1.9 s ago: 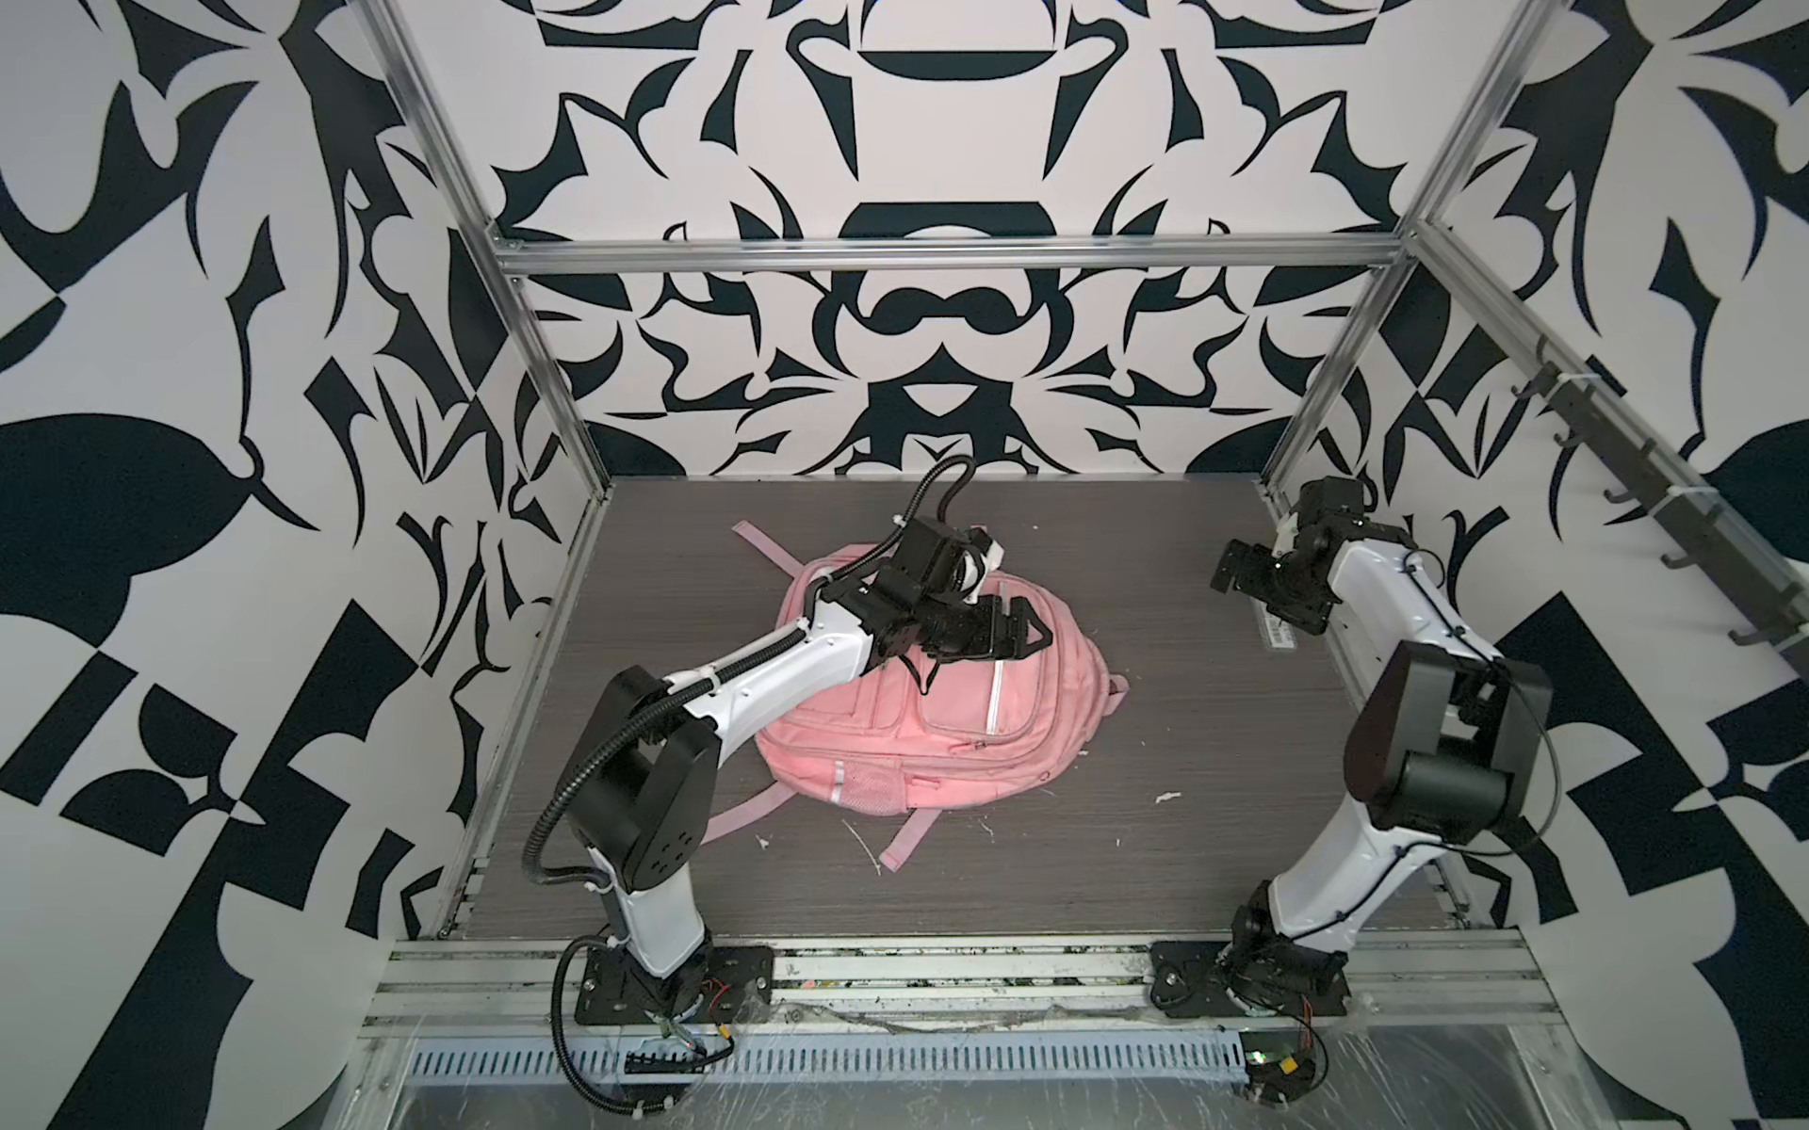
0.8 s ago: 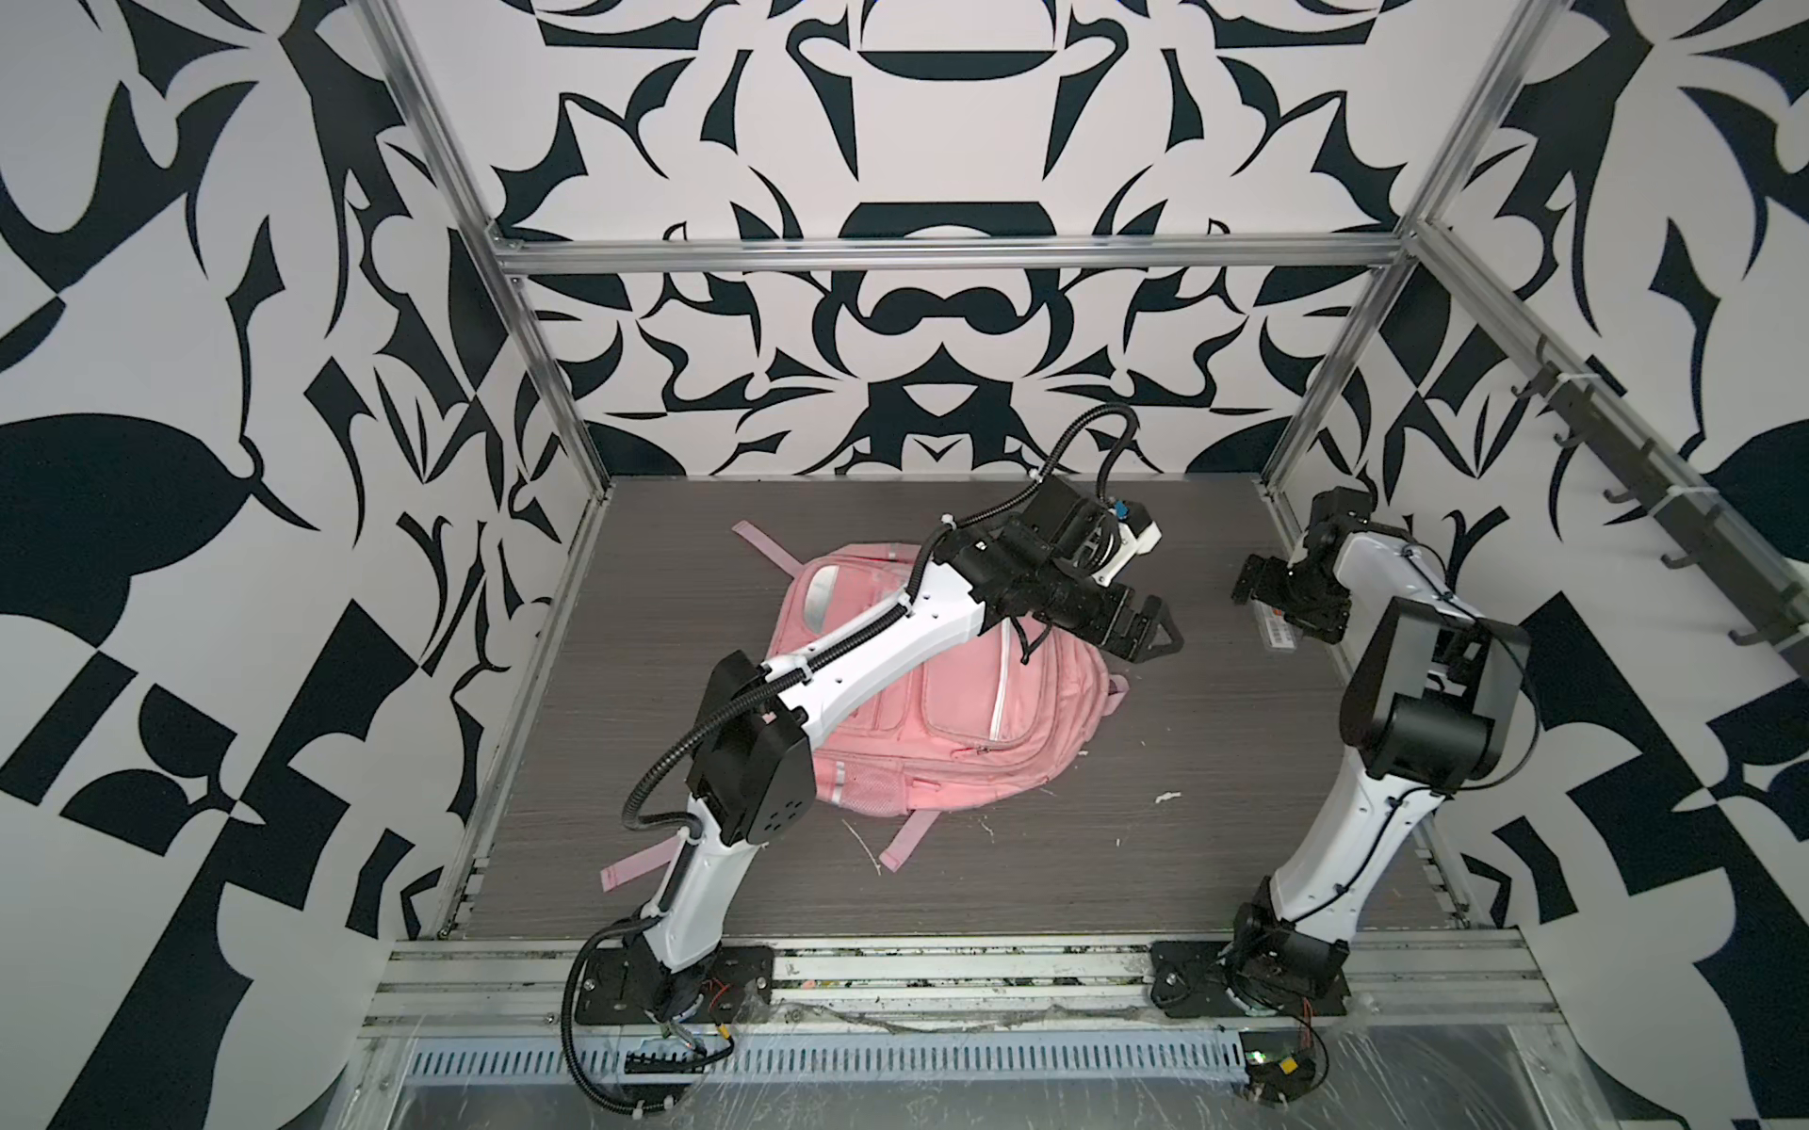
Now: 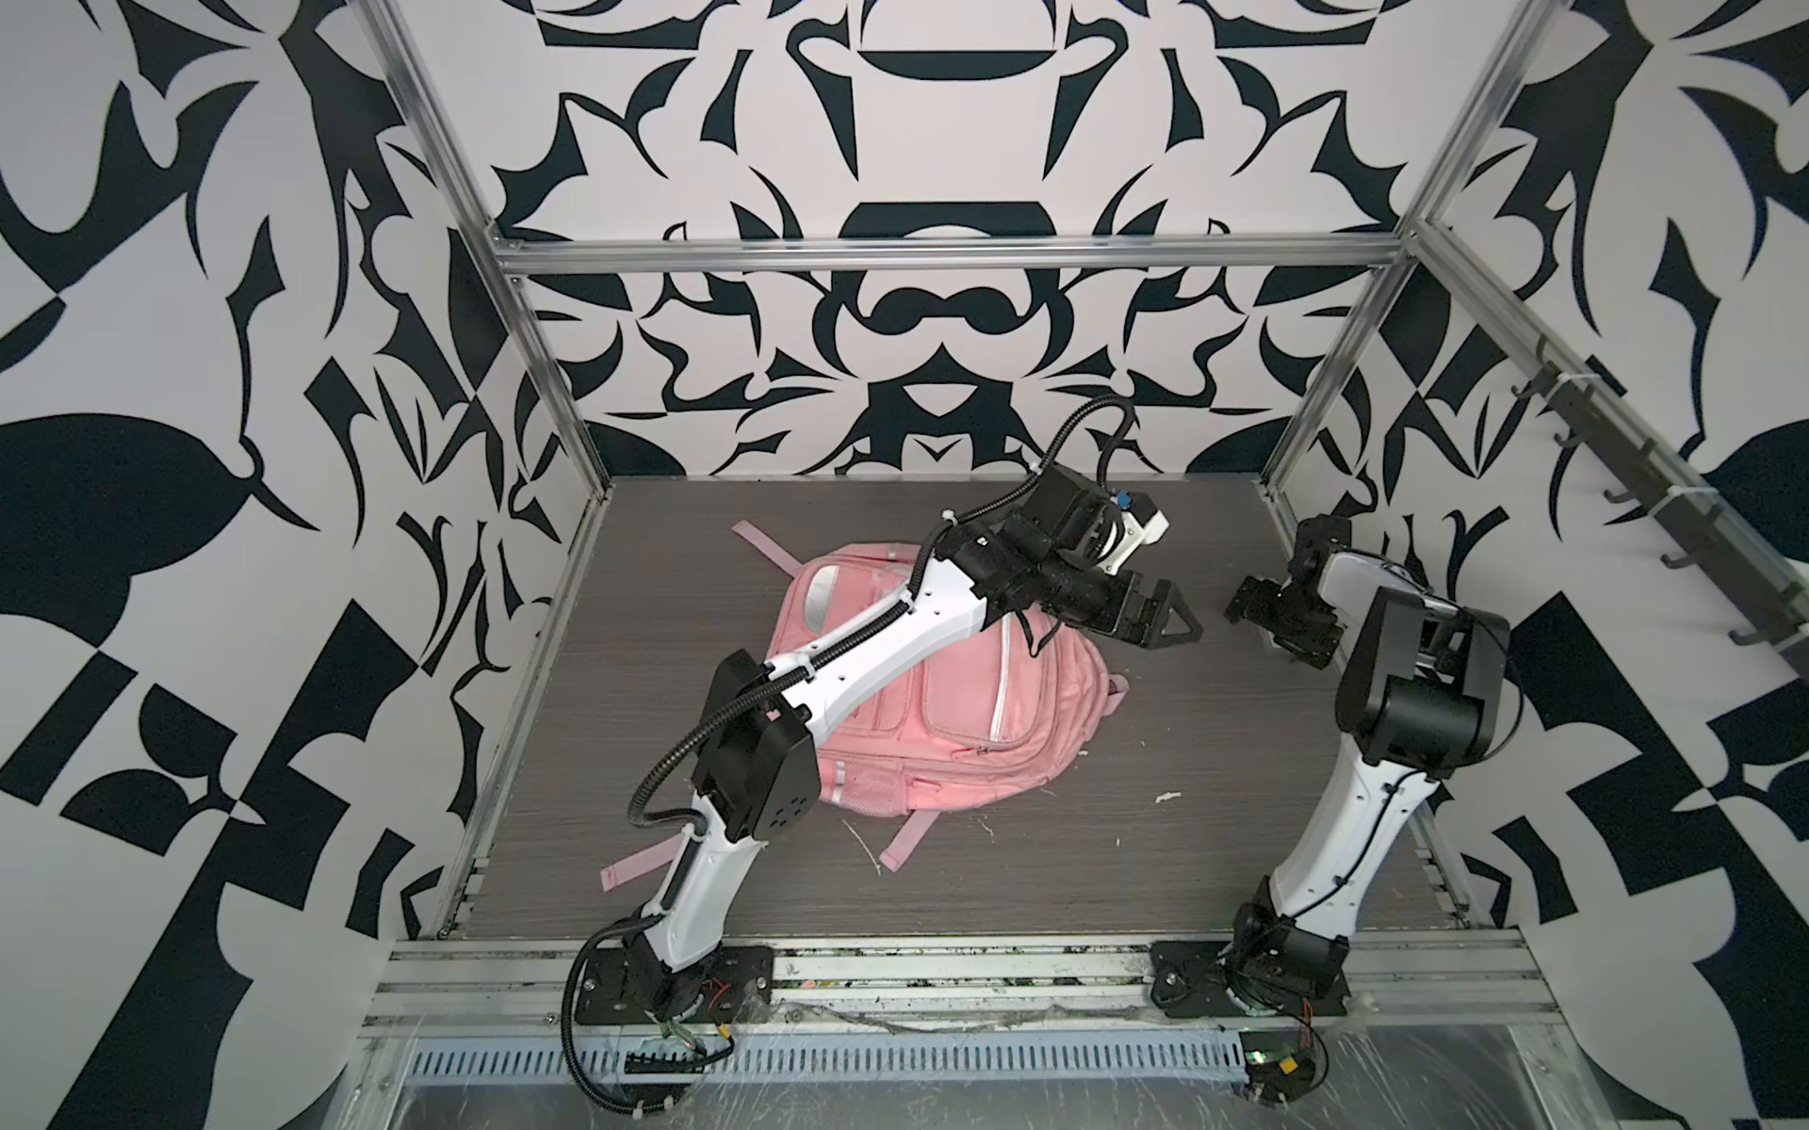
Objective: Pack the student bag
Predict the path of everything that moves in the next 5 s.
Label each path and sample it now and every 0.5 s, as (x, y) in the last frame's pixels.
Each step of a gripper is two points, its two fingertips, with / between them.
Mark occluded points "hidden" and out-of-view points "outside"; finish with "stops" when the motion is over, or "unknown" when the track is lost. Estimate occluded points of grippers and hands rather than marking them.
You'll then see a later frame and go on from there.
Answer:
small clear plastic case: (1272, 621) (1272, 621) (1270, 621) (1269, 624) (1241, 635) (1194, 658) (1182, 686) (1170, 715) (1165, 709) (1088, 649) (1019, 597)
robot's left gripper: (1138, 621)/(1198, 634) (1128, 641)/(1189, 649) (1133, 632)/(1193, 639) (1121, 632)/(1181, 636) (1112, 630)/(1172, 632) (1068, 636)/(1129, 635) (1050, 640)/(1111, 640) (1037, 645)/(1098, 645) (1021, 637)/(1082, 634) (995, 590)/(1053, 579) (995, 580)/(1039, 570)
robot's right gripper: (1237, 620)/(1297, 654) (1242, 613)/(1289, 642) (1251, 618)/(1281, 637) (1252, 619)/(1276, 634) (1239, 638)/(1265, 651) (1160, 687)/(1188, 695) (1151, 725)/(1180, 732) (1148, 721)/(1187, 731) (1150, 715)/(1178, 722) (1089, 643)/(1114, 640) (989, 626)/(1012, 615)

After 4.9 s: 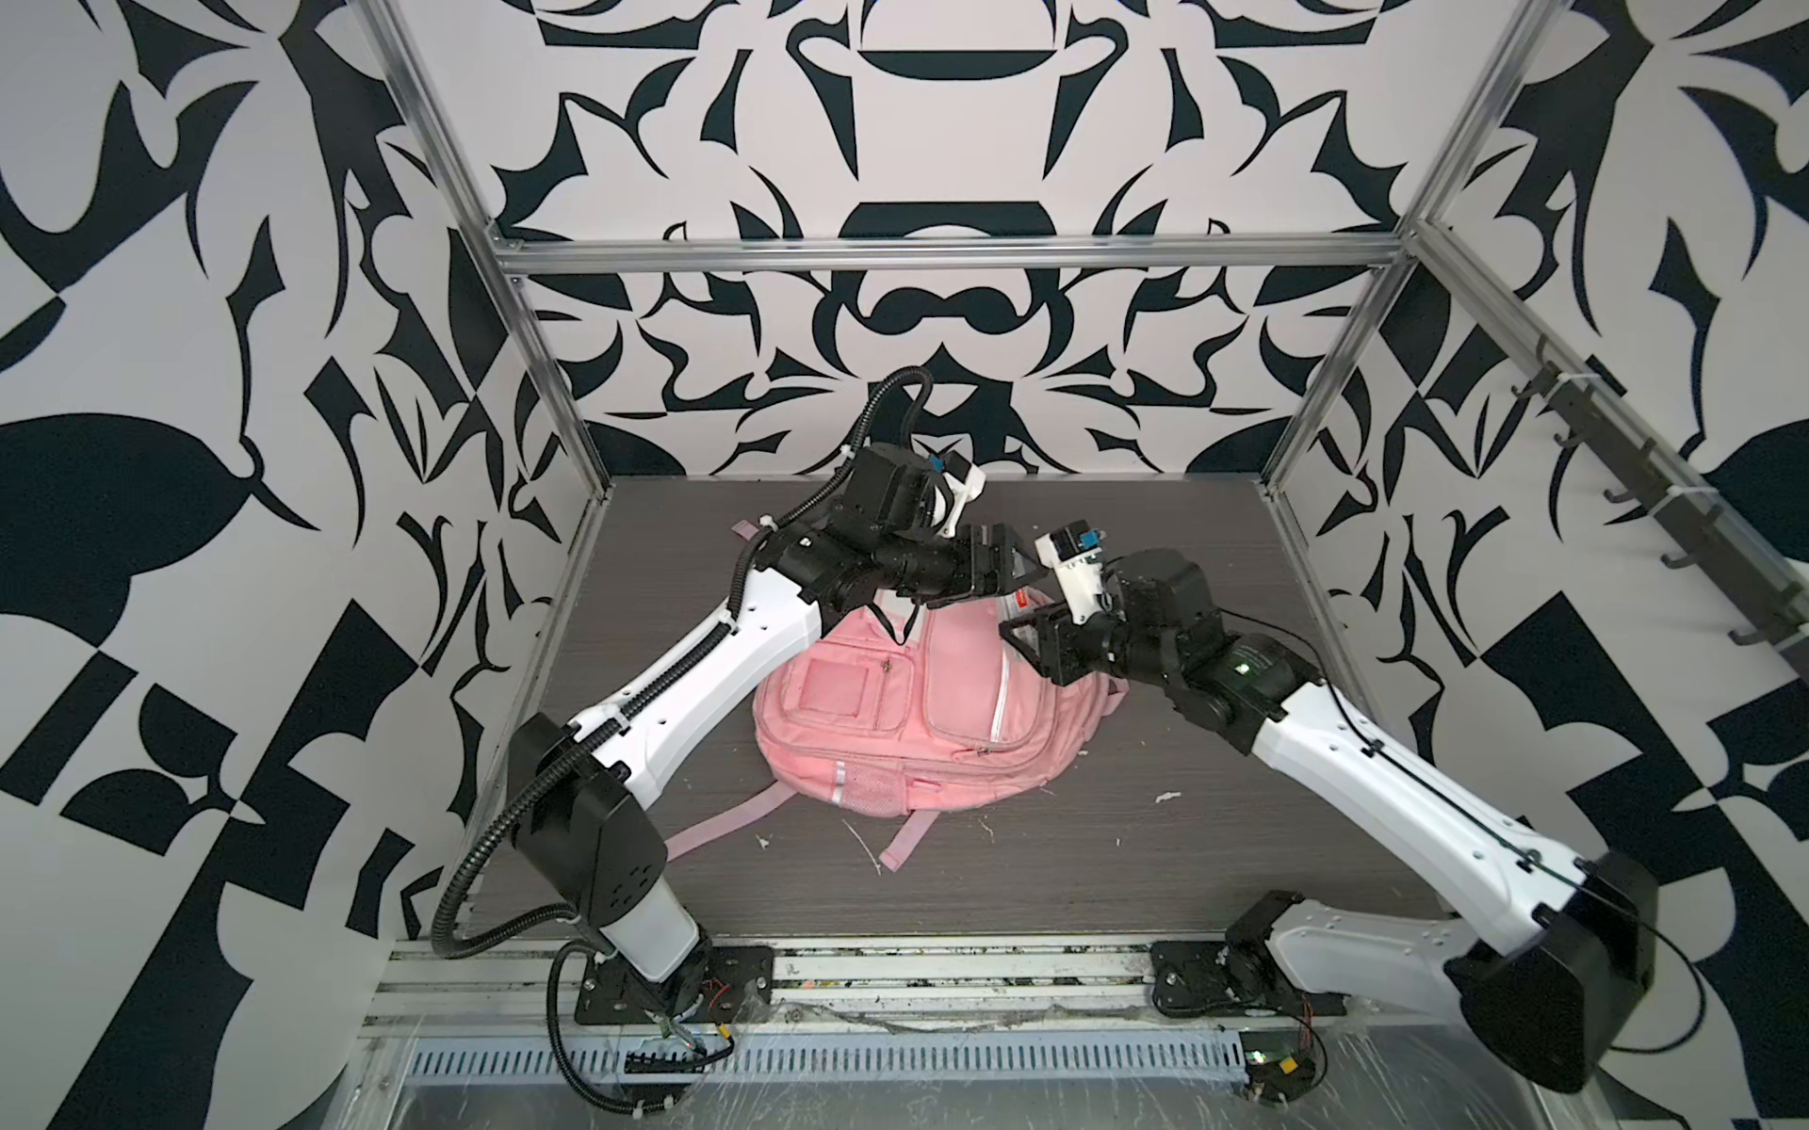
small clear plastic case: (1026, 602) (989, 576) (986, 568) (986, 569) (1035, 571) (1104, 576) (1119, 661) (1109, 675) (1102, 675) (1080, 661) (1037, 667)
robot's left gripper: (993, 581)/(1044, 569) (994, 588)/(1005, 585) (990, 572)/(998, 569) (1005, 568)/(1009, 567) (1000, 566)/(1007, 566) (971, 601)/(1015, 591) (1000, 682)/(1029, 674) (1025, 676)/(1026, 676) (1010, 639)/(1011, 639) (989, 625)/(990, 625) (990, 623)/(990, 622)
robot's right gripper: (1003, 628)/(1026, 618) (979, 620)/(1001, 609) (963, 608)/(988, 596) (966, 612)/(969, 609) (983, 605)/(983, 604) (1088, 607)/(1097, 609) (1101, 685)/(1110, 689) (1095, 704)/(1104, 708) (1085, 700)/(1093, 703) (1064, 688)/(1070, 689) (1001, 681)/(1006, 681)

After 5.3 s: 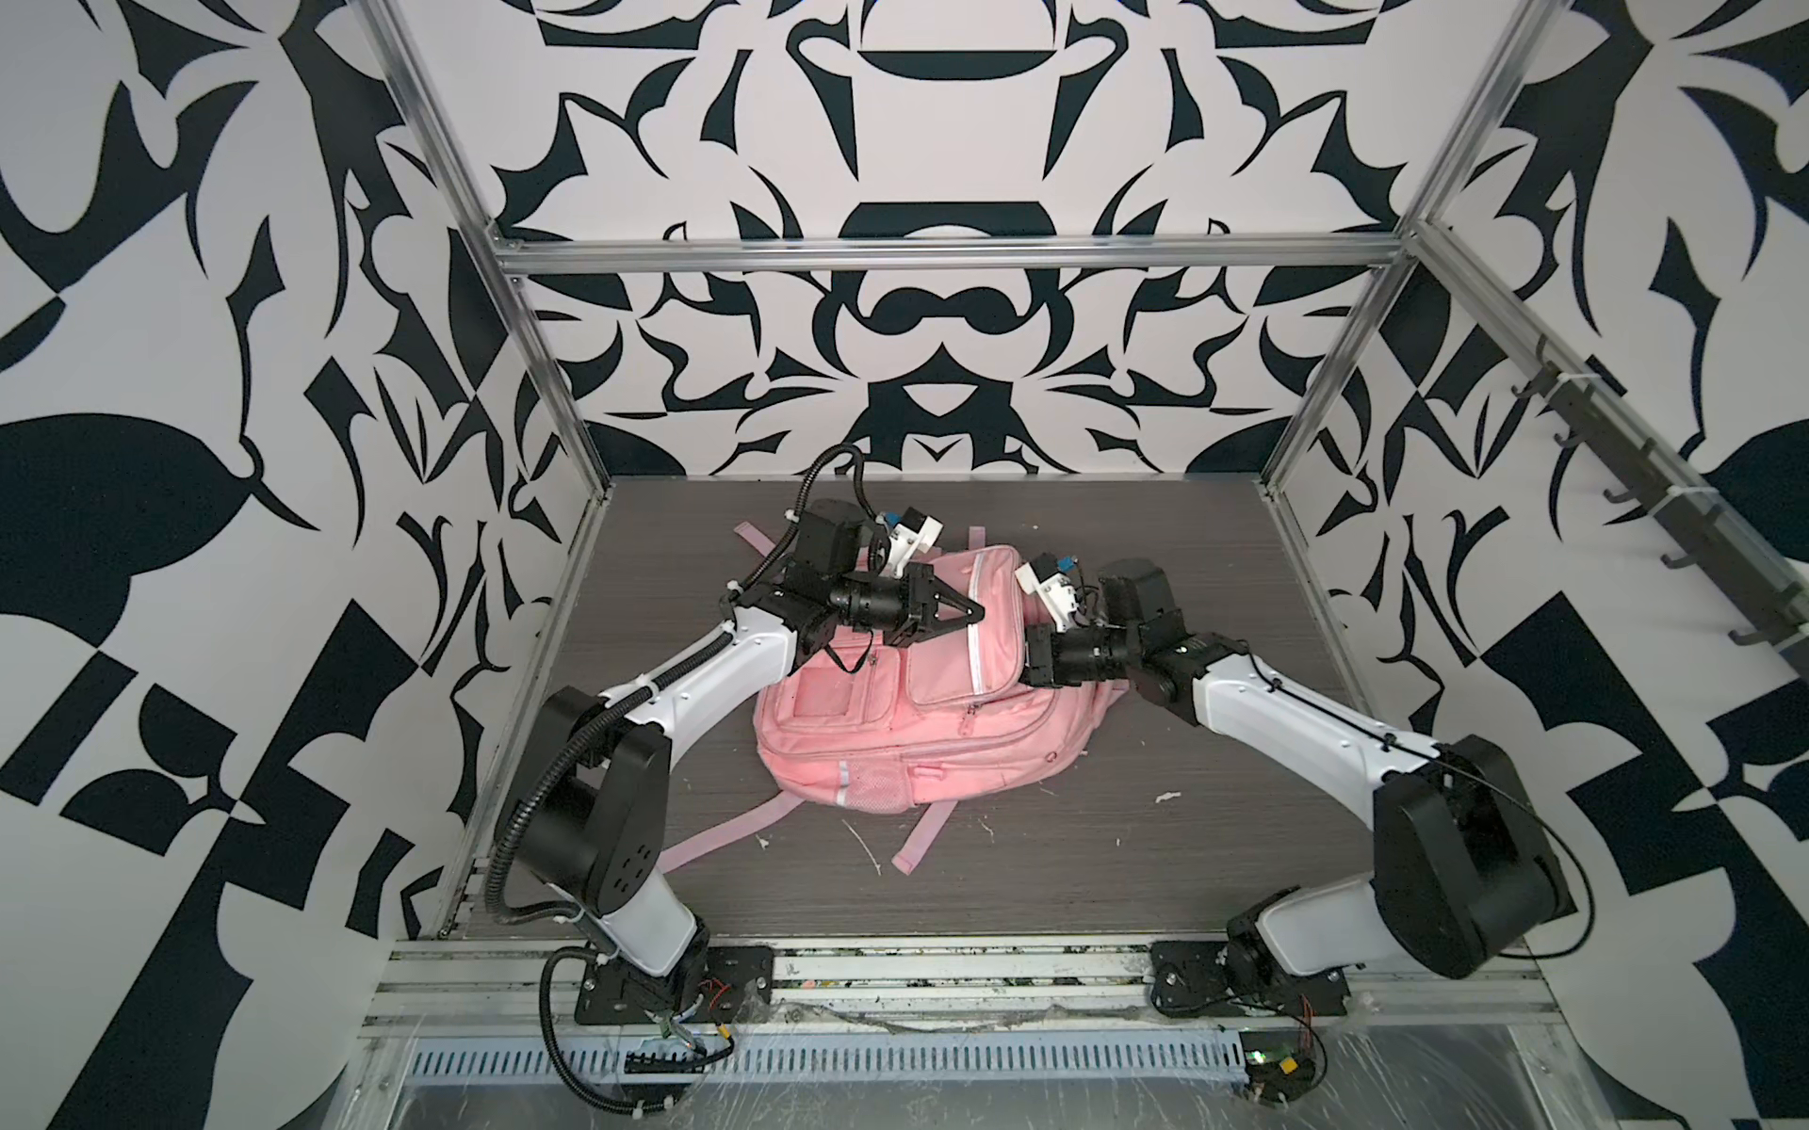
robot's left gripper: (985, 616)/(986, 616) (981, 615)/(982, 615) (975, 617)/(976, 617) (975, 617)/(975, 617) (973, 615)/(973, 615) (966, 615)/(970, 612) (924, 643)/(954, 627) (910, 696)/(939, 682) (919, 706)/(942, 696) (926, 718)/(947, 709) (928, 725)/(949, 716)
robot's right gripper: (977, 663)/(983, 664) (964, 651)/(985, 655) (985, 662)/(1015, 663) (994, 664)/(1007, 664) (979, 642)/(1006, 642) (1059, 638)/(1097, 638) (1066, 679)/(1124, 671) (1025, 752)/(1087, 742) (1003, 762)/(1063, 761) (965, 767)/(1021, 769) (962, 755)/(1001, 765)

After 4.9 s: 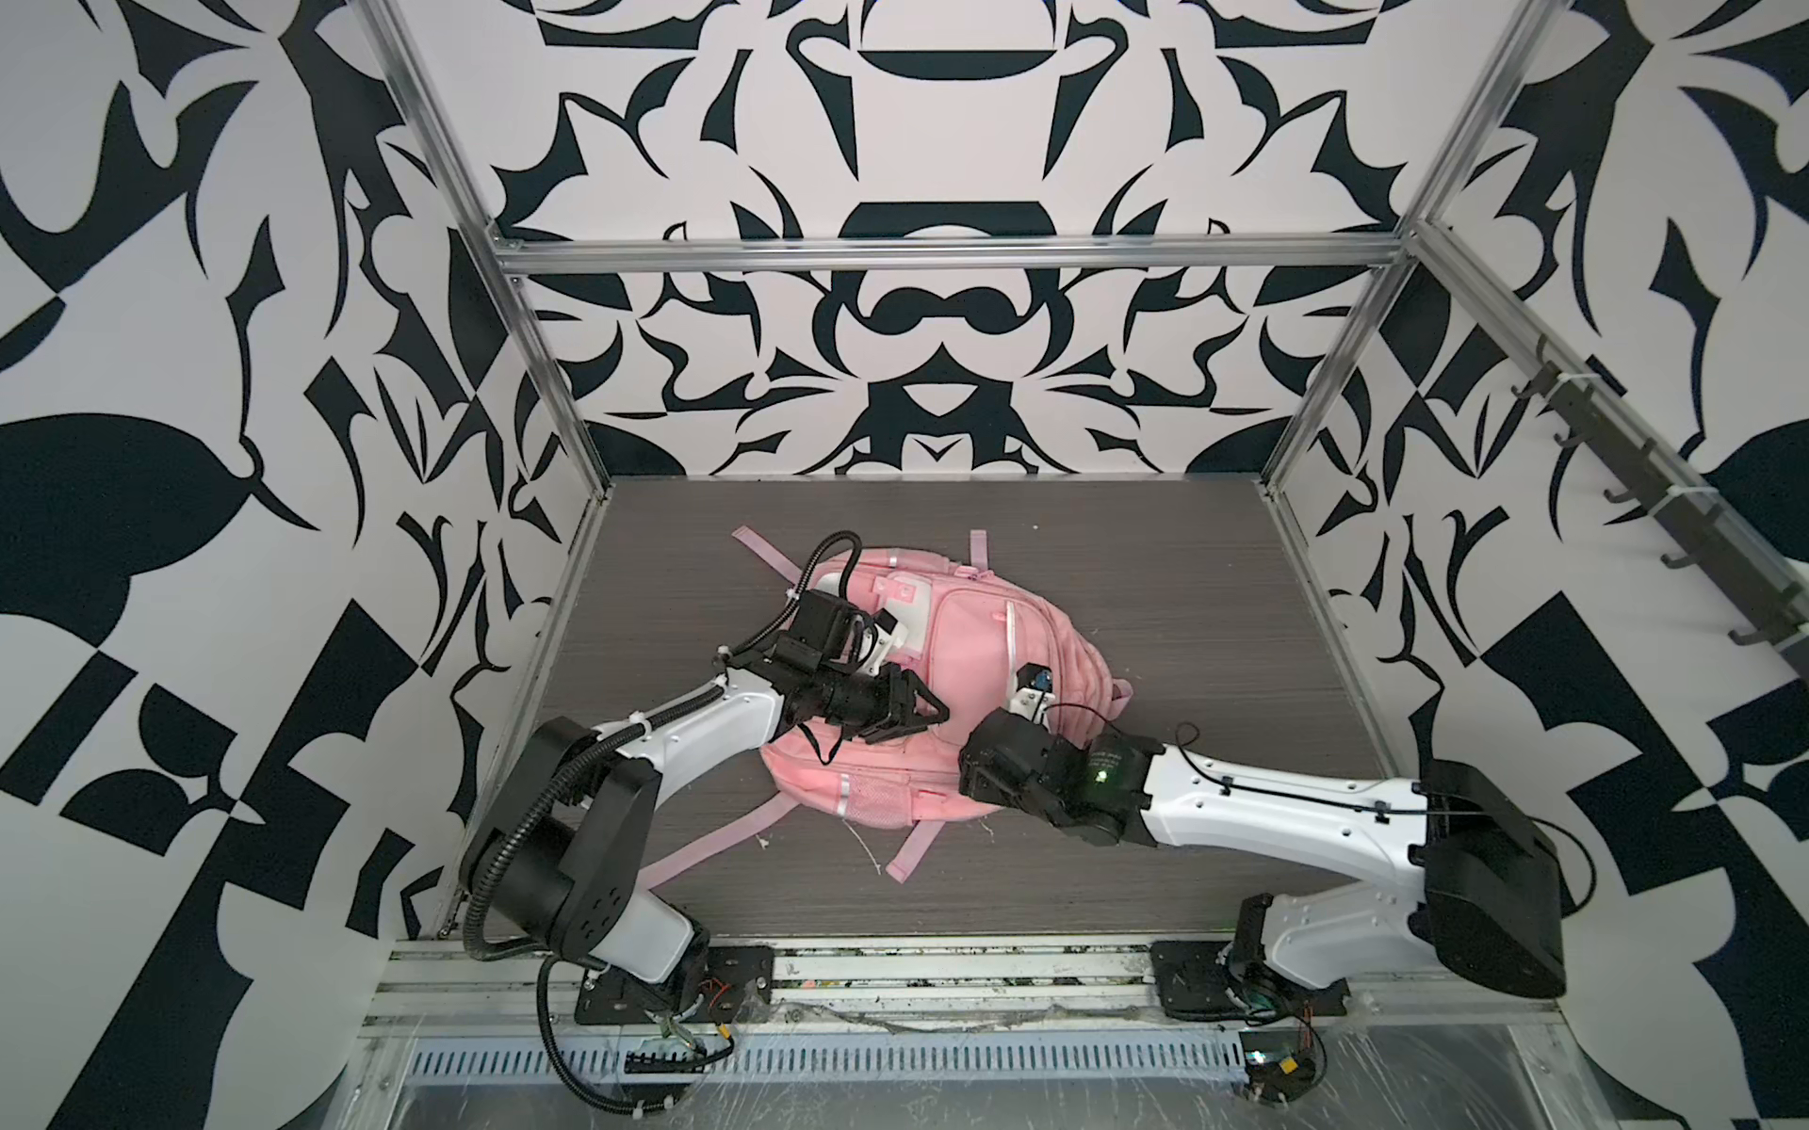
pink backpack: (930, 689) (930, 689) (930, 689) (941, 692) (972, 698) (952, 696) (925, 698) (911, 701) (913, 698) (939, 681) (947, 661)
robot's left gripper: (928, 726)/(948, 717) (929, 725)/(949, 716) (931, 724)/(949, 716) (934, 726)/(951, 719) (905, 710)/(920, 703) (846, 728)/(899, 713) (800, 760)/(861, 735) (756, 760)/(826, 735) (775, 782)/(833, 748) (800, 730)/(805, 727) (807, 665)/(812, 663)
robot's right gripper: (963, 755)/(1009, 765) (962, 763)/(994, 772) (988, 767)/(994, 770) (1028, 771)/(1029, 771) (1090, 754)/(1092, 754) (1067, 740)/(1069, 740) (1022, 753)/(1024, 752) stops

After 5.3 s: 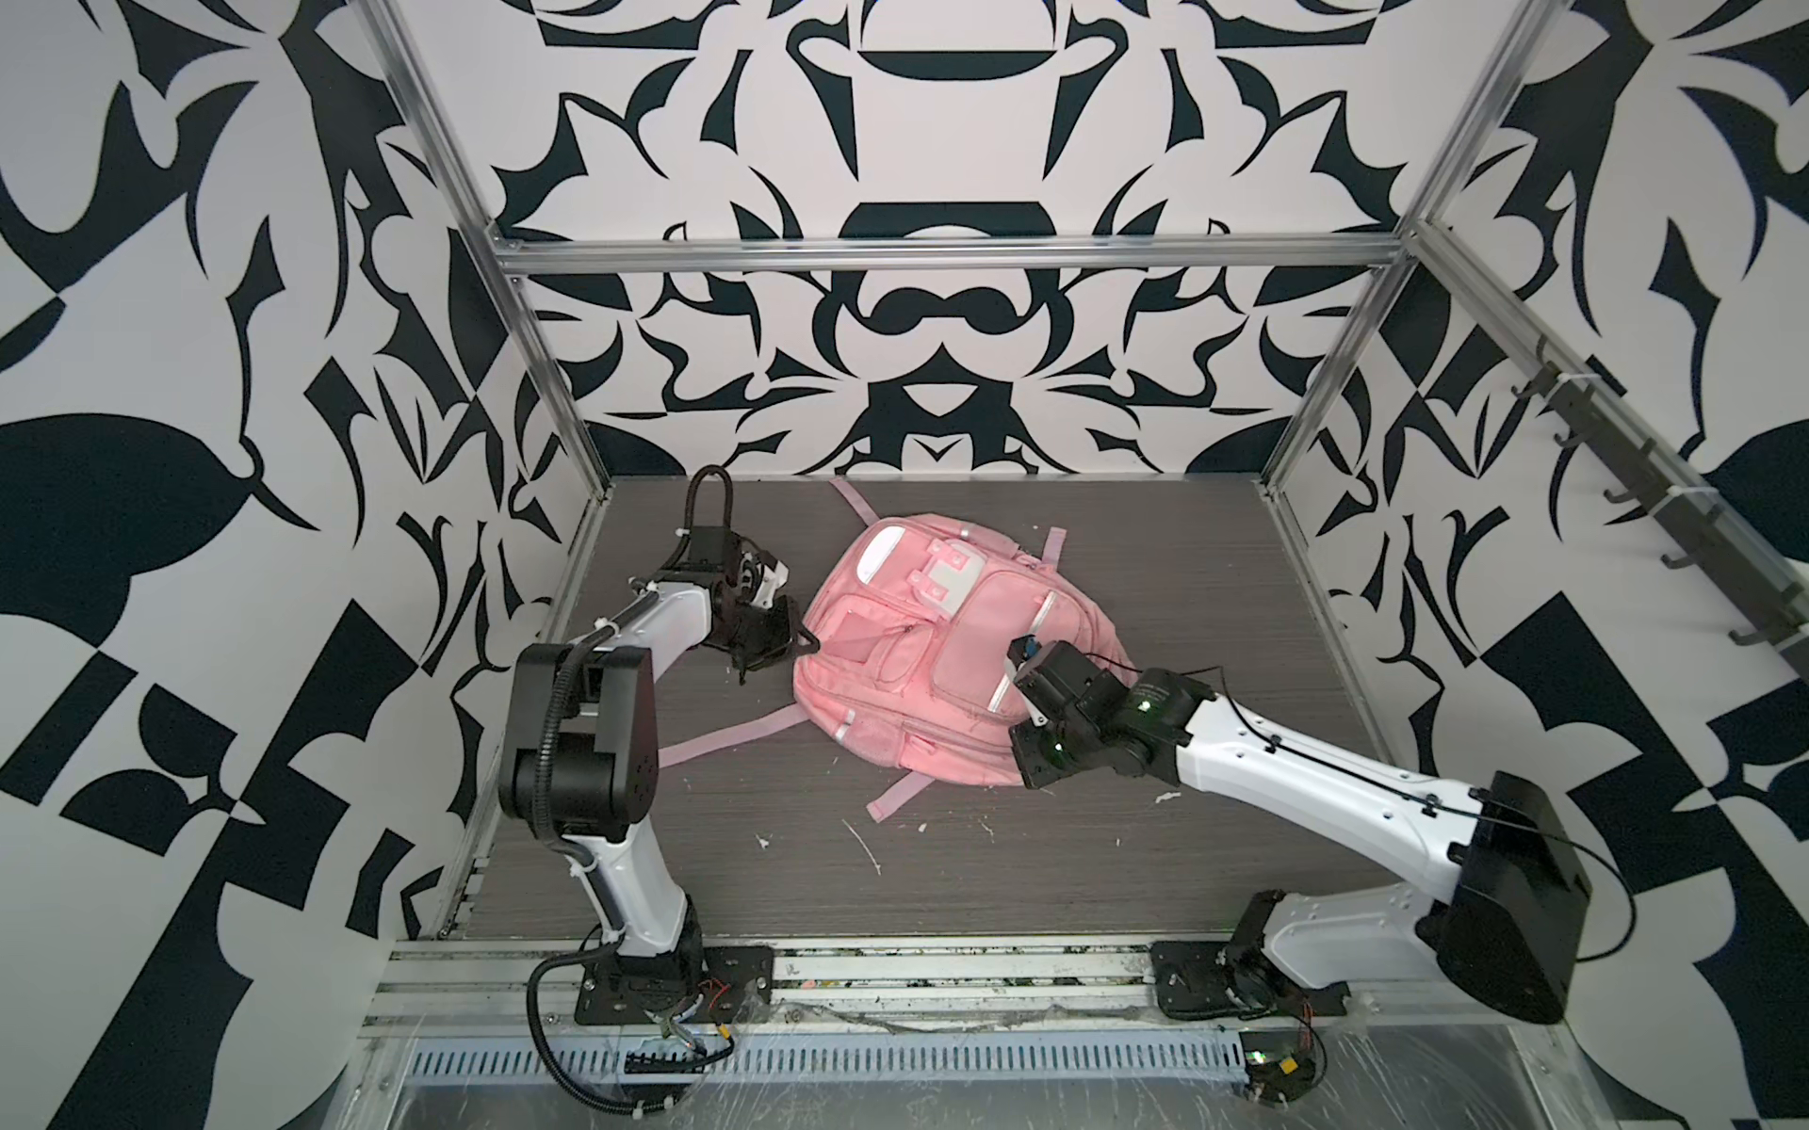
pink backpack: (953, 650) (947, 644) (943, 647) (942, 651) (943, 653) (934, 654) (921, 659) (907, 661) stops
robot's left gripper: (808, 646)/(812, 644) (787, 625)/(846, 607) (848, 743)/(894, 710) (893, 716)/(900, 710) (892, 712)/(895, 710) (877, 709)/(881, 706) (813, 709)/(860, 680) (828, 764)/(879, 725) (844, 755)/(861, 740) (833, 739)/(837, 734) (813, 721)/(817, 718)
robot's right gripper: (1028, 753)/(1030, 752) (1000, 741)/(1002, 740) (947, 743)/(948, 742) (937, 747)/(939, 746) (973, 752)/(975, 751) (1002, 740)/(1003, 740) (960, 742)/(962, 741) (920, 740)/(921, 739) (889, 744)/(891, 743) (915, 747)/(916, 746) (985, 718)/(987, 717)

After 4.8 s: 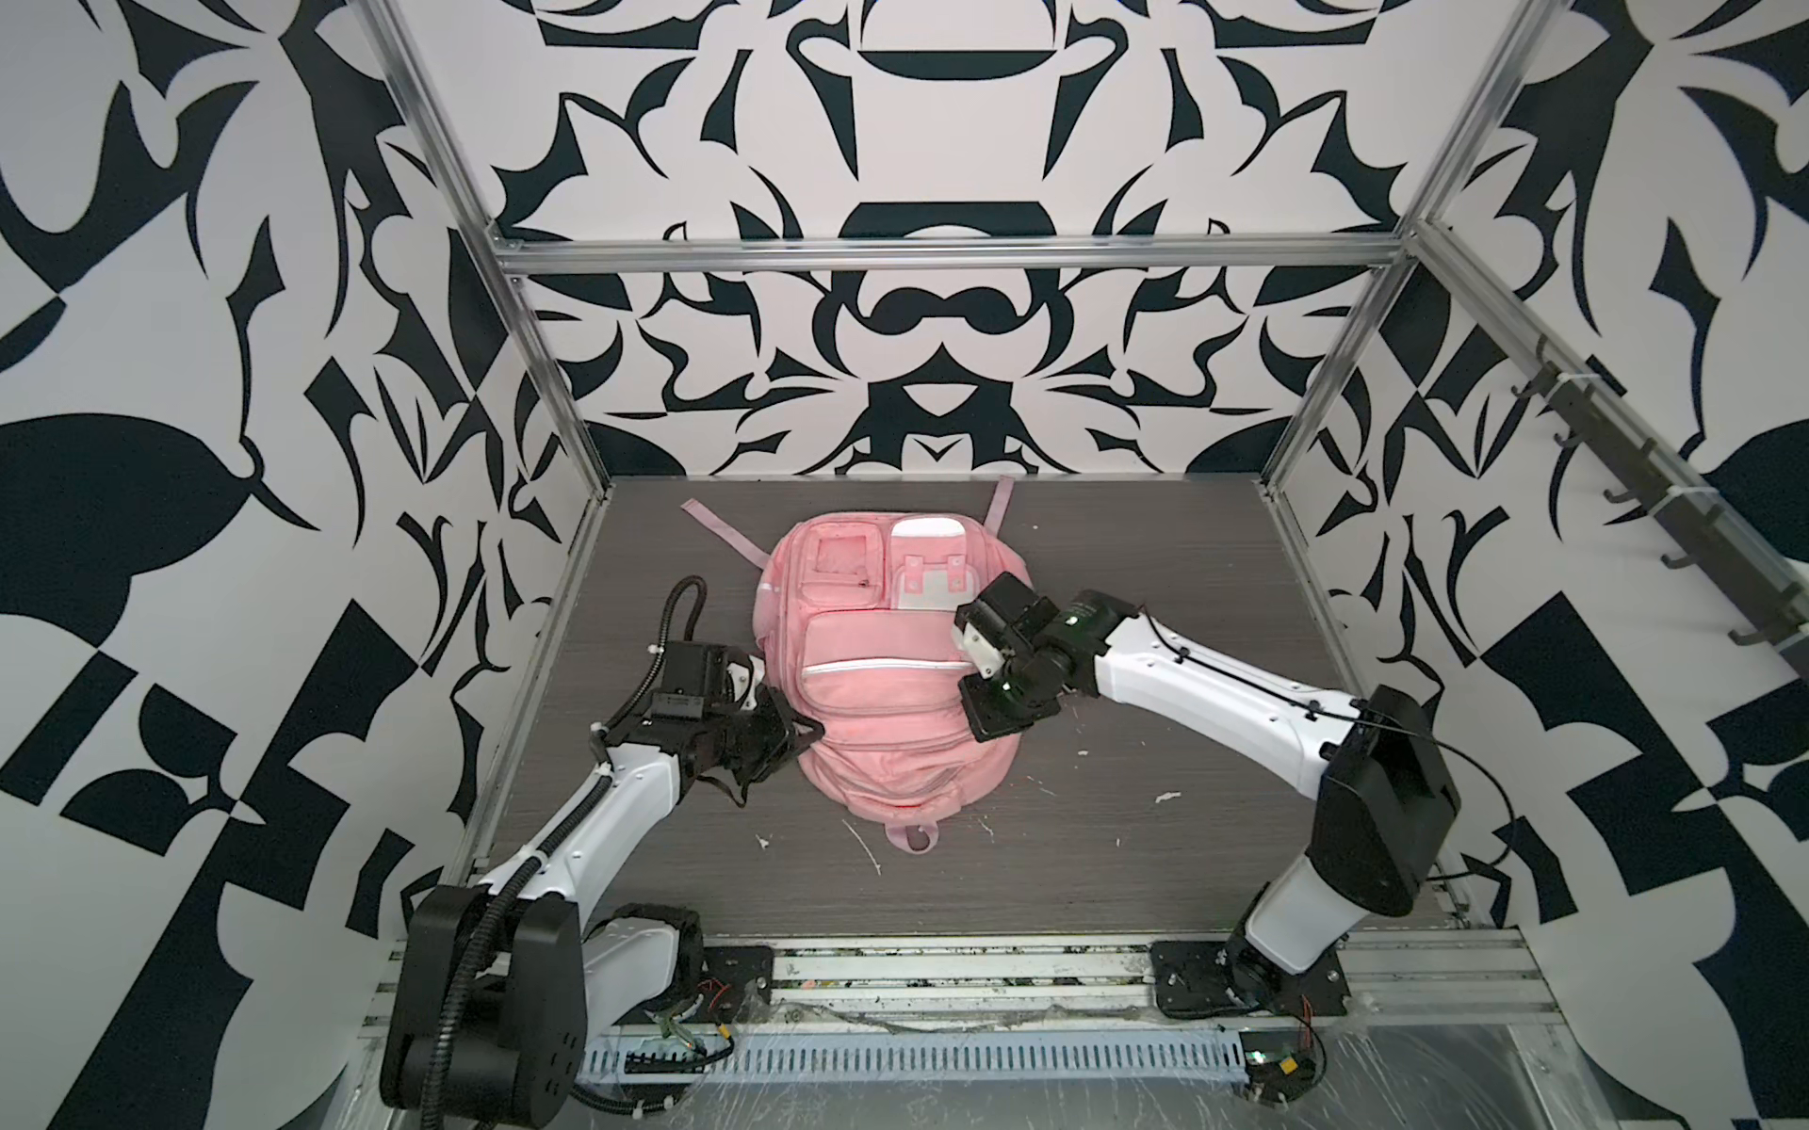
pink backpack: (899, 664) (913, 655) (899, 655) (902, 658) (905, 658) (909, 657) (913, 655) (923, 660) (933, 664) (936, 677) (936, 684)
robot's left gripper: (814, 734)/(818, 729) (783, 721)/(823, 688) (776, 751)/(819, 711) (816, 749)/(834, 728) (830, 735)/(832, 733) (830, 725)/(831, 724) (802, 739)/(829, 722) (743, 688)/(790, 656) (771, 655)/(812, 620) (823, 737)/(865, 704) (753, 696)/(813, 671)
robot's right gripper: (977, 726)/(979, 725) (980, 721)/(982, 720) (901, 736)/(902, 735) (882, 745)/(883, 744) (915, 742)/(916, 742) (950, 712)/(951, 711) (966, 700)/(976, 697) (1040, 701)/(1080, 700) (1085, 705)/(1129, 722) (1074, 681)/(1114, 694) (1099, 661)/(1152, 673)

